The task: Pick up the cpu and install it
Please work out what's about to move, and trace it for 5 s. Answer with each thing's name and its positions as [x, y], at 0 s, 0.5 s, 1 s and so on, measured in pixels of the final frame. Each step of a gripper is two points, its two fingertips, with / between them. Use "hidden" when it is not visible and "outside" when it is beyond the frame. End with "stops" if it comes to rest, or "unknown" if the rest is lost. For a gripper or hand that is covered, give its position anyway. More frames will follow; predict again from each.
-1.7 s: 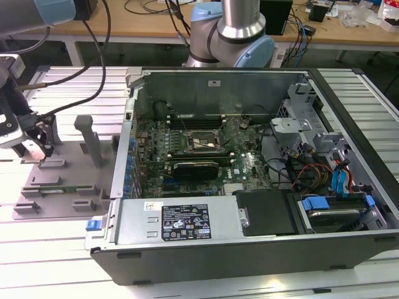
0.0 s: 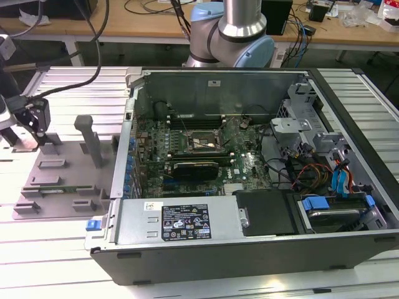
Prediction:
square silver CPU chip: [25, 143] [22, 138] [18, 133] [14, 128] [12, 122] [9, 117] [6, 111] [3, 106] [2, 101] [1, 97] [1, 93]
gripper: [46, 145]/[22, 145] [44, 141]/[20, 142] [40, 135]/[15, 136] [38, 131]/[13, 132] [34, 126]/[8, 126] [31, 120]/[4, 120] [28, 115]/[1, 116] [25, 110]/outside [23, 106]/outside [19, 99]/outside [17, 95]/outside

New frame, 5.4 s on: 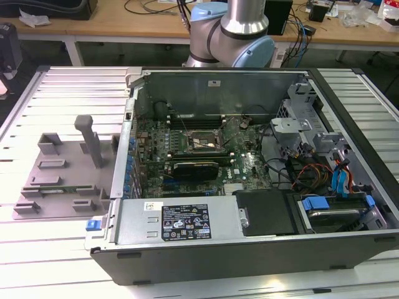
square silver CPU chip: [0, 89] [4, 89] [9, 89] [17, 89] [26, 89] [36, 89] [46, 89] [56, 89] [65, 89] [72, 89] [80, 89]
gripper: [18, 95]/outside [26, 95]/outside [35, 95]/[6, 95] [42, 95]/[14, 95] [48, 95]/[20, 95] [56, 95]/[28, 95] [66, 95]/[38, 95] [78, 94]/[50, 95] [85, 94]/[57, 95] [94, 94]/[66, 95] [102, 94]/[74, 94]

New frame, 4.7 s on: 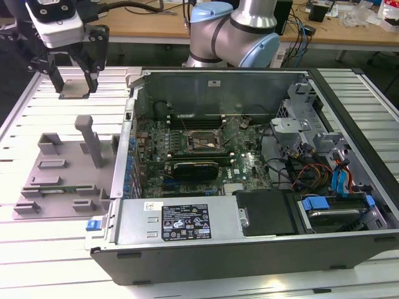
square silver CPU chip: [75, 89] [84, 89] [94, 89] [105, 89] [117, 88] [126, 88] [135, 88] [144, 88] [153, 88] [162, 89] [172, 90]
gripper: [97, 94]/[69, 95] [104, 94]/[77, 94] [115, 94]/[88, 94] [126, 94]/[99, 94] [133, 94]/[107, 94] [142, 94]/[115, 94] [148, 93]/[121, 94] [159, 93]/[132, 94] [170, 93]/[144, 94] [177, 93]/[151, 93] [186, 93]/[160, 94]

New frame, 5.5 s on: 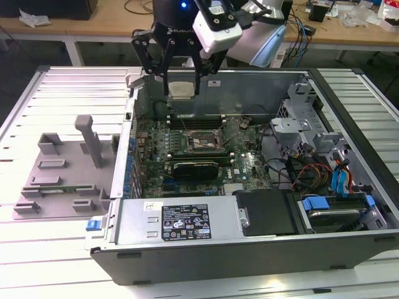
square silver CPU chip: [181, 90] [186, 93] [191, 95] [196, 97] [203, 103] [208, 108] [212, 113] stops
gripper: [196, 96]/[171, 96] [205, 99]/[180, 99] [206, 99]/[181, 99] [209, 101]/[184, 101] [214, 106]/[190, 106] [219, 111]/[195, 111] [222, 115]/[200, 115] [223, 118]/[201, 119] [221, 118]/[200, 118] [220, 118]/[199, 118] [219, 115]/[199, 115]

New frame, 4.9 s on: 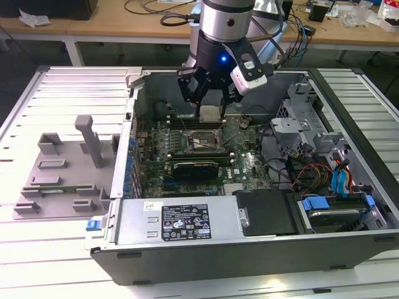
square silver CPU chip: [210, 114] [209, 115] [208, 117] [207, 118] [207, 120] [206, 121] stops
gripper: [219, 116]/[199, 116] [218, 117]/[198, 117] [217, 118]/[198, 119] [217, 120]/[197, 120] [216, 122]/[197, 122] [215, 124]/[196, 125] stops

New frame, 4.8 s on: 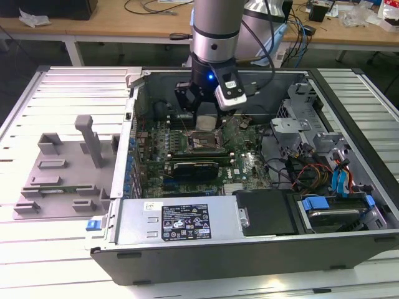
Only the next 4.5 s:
gripper: [216, 126]/[197, 124] [216, 127]/[197, 123] [216, 128]/[198, 123] [216, 129]/[199, 122] [216, 130]/[200, 121] [215, 131]/[201, 121] [215, 131]/[202, 121] [214, 132]/[203, 121] stops

